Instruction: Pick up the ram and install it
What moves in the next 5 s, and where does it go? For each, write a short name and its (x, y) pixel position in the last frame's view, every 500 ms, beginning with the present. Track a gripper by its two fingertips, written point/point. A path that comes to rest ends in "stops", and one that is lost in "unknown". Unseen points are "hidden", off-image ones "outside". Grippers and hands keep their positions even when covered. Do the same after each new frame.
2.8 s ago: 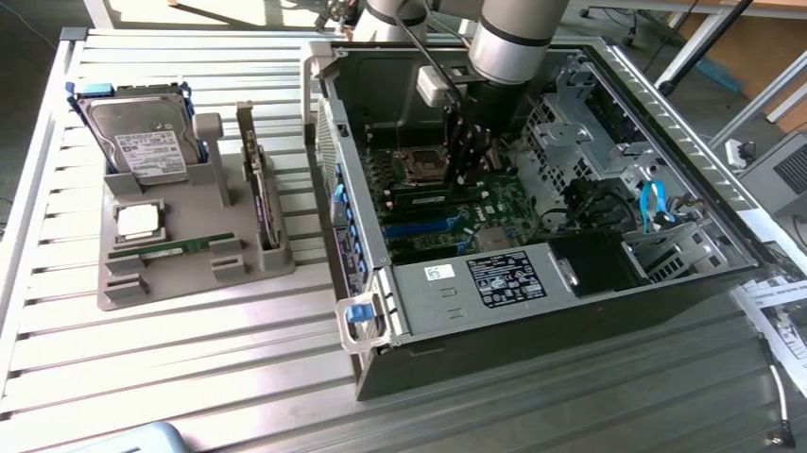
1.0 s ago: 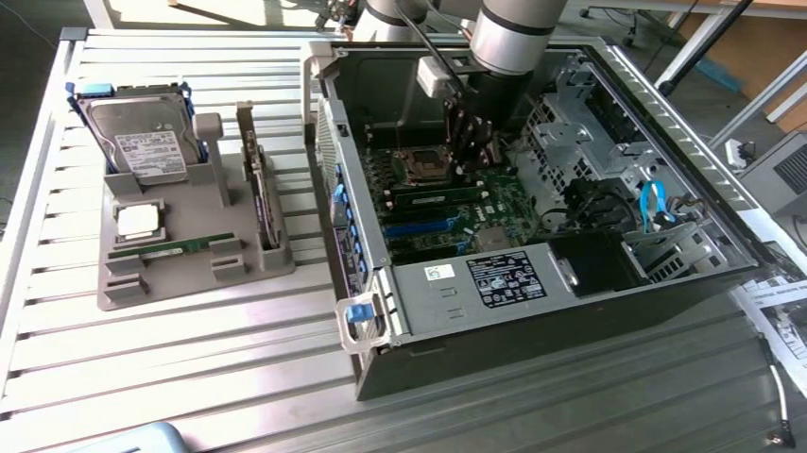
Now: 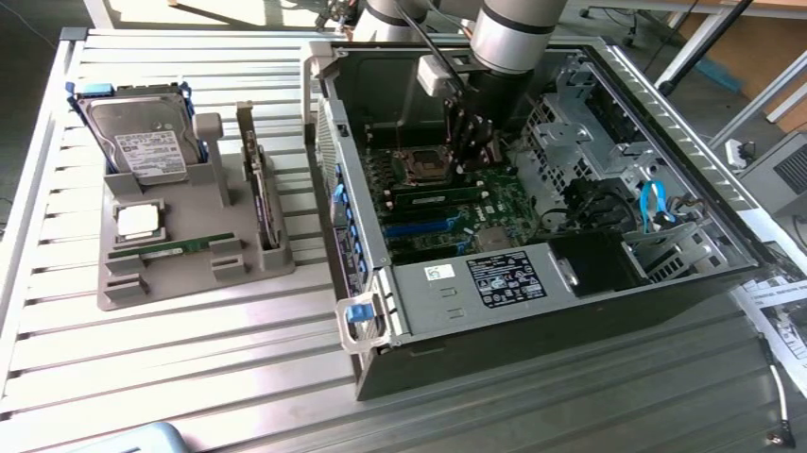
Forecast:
black robot gripper: (454, 176)/(459, 176) (454, 176)/(459, 176) (456, 176)/(461, 176) (462, 175)/(467, 175) (468, 175)/(473, 175) (473, 174)/(478, 174) (478, 174)/(483, 174) (478, 174)/(483, 174) (477, 176)/(482, 176) stops

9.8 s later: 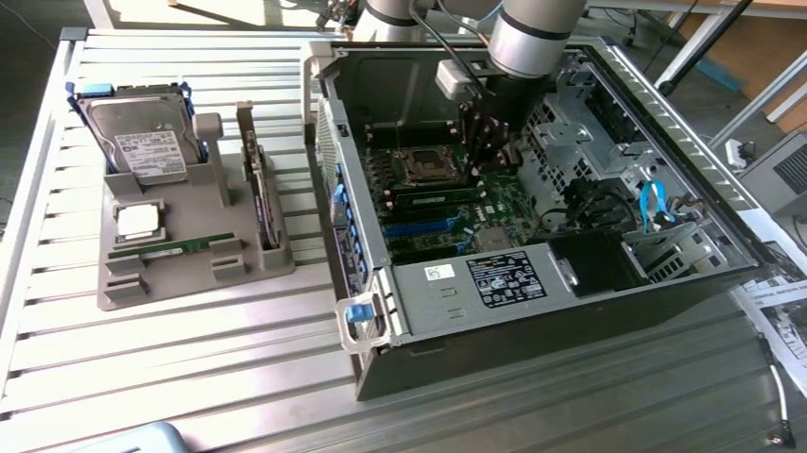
black robot gripper: (469, 177)/(474, 177) (462, 178)/(467, 178) (456, 179)/(461, 179) (449, 180)/(454, 180) (443, 181)/(448, 181) (435, 182)/(440, 182) (429, 183)/(434, 183) (424, 184)/(429, 184) (417, 185)/(422, 185) stops

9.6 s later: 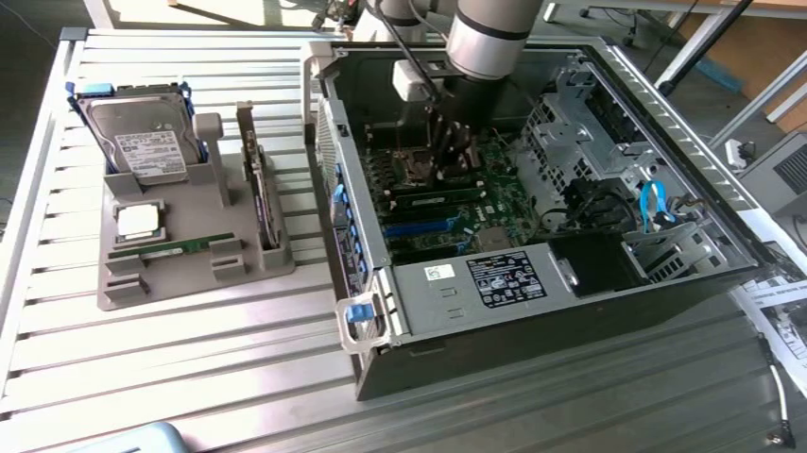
black robot gripper: (434, 182)/(439, 182) (443, 181)/(448, 181) (451, 179)/(456, 179) (458, 176)/(463, 176) (467, 174)/(472, 174) (477, 171)/(482, 171) (485, 169)/(490, 169) (493, 167)/(499, 167) (502, 164)/(507, 164) (512, 159)/(517, 159) (518, 153)/(523, 153)

